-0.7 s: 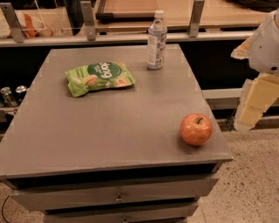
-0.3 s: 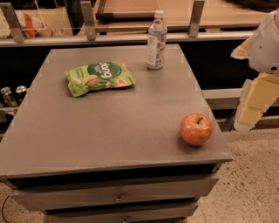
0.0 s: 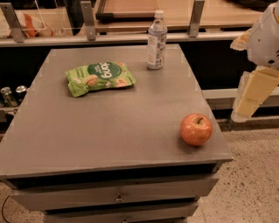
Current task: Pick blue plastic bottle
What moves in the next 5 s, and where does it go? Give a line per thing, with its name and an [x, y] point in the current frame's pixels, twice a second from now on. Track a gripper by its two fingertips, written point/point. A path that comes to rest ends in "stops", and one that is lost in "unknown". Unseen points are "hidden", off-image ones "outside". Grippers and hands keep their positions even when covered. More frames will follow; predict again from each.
robot gripper: [238, 119]/[231, 46] [222, 95]/[224, 31] [207, 84]/[215, 28] [194, 78]/[205, 29] [182, 66]/[194, 29] [169, 57]/[182, 31] [158, 54]/[170, 34] [150, 51]/[162, 34] [146, 49]/[157, 34] [145, 46]/[155, 33] [147, 41]/[155, 32]

